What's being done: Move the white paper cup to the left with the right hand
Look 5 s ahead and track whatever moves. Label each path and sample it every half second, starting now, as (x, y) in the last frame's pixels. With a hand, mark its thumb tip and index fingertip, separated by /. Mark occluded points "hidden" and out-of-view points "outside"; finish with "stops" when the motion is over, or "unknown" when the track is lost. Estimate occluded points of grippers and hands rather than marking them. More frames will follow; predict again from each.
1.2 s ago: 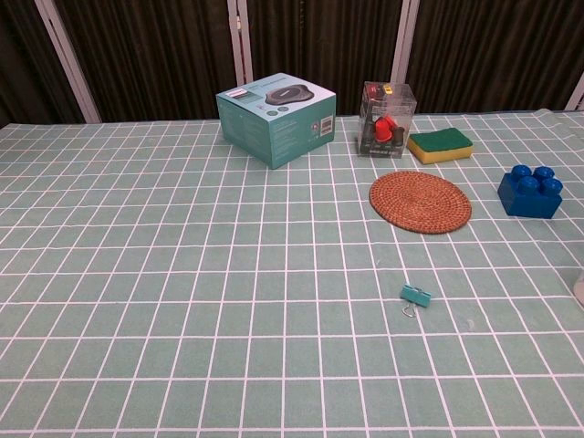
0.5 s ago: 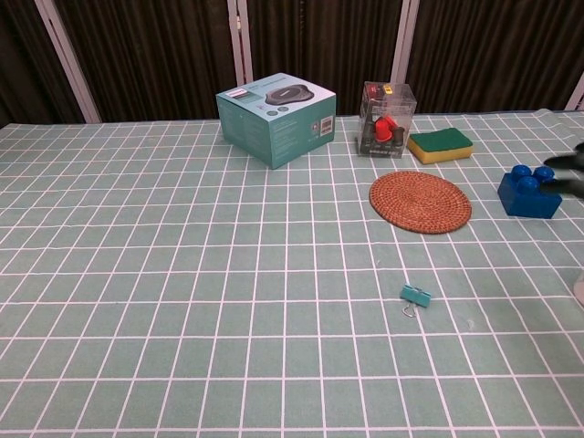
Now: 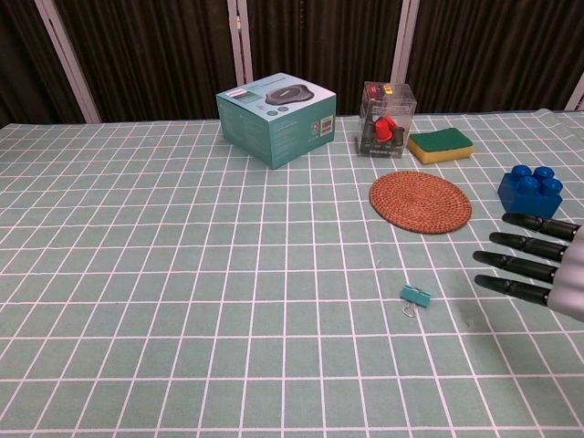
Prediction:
white floral paper cup: hidden (582, 281) (582, 280) (575, 269) (527, 227) (495, 246) (493, 243) (492, 245) (496, 249) (496, 249) (478, 236)
five-fingered robot hand: (582, 315)/(474, 279) (582, 313)/(526, 264) (582, 313)/(545, 260) (575, 297)/(538, 247) (527, 255)/(479, 203) (501, 276)/(451, 222) (547, 291)/(457, 195) (531, 298)/(429, 222) (518, 291)/(423, 235) (513, 281)/(436, 238) (479, 265)/(425, 221)

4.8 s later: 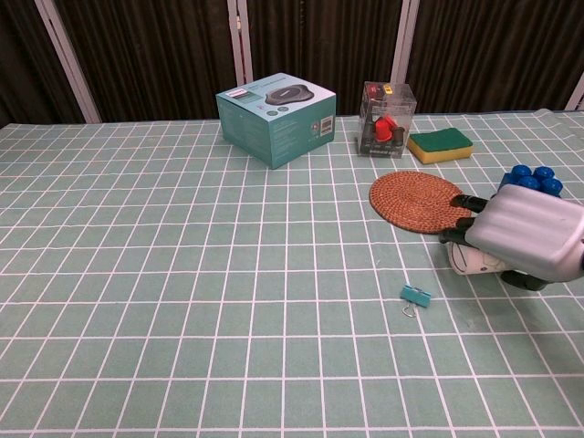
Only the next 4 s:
white floral paper cup: (493, 246) (455, 222) (402, 226) (389, 242) (396, 263) (410, 278) (424, 283) stops
five-fingered robot hand: (501, 276)/(440, 240) (447, 251)/(402, 195) (391, 252)/(355, 190) (378, 268)/(343, 207) (387, 291)/(351, 227) (411, 318)/(365, 233) (438, 338)/(380, 227) (467, 325)/(405, 201) outside

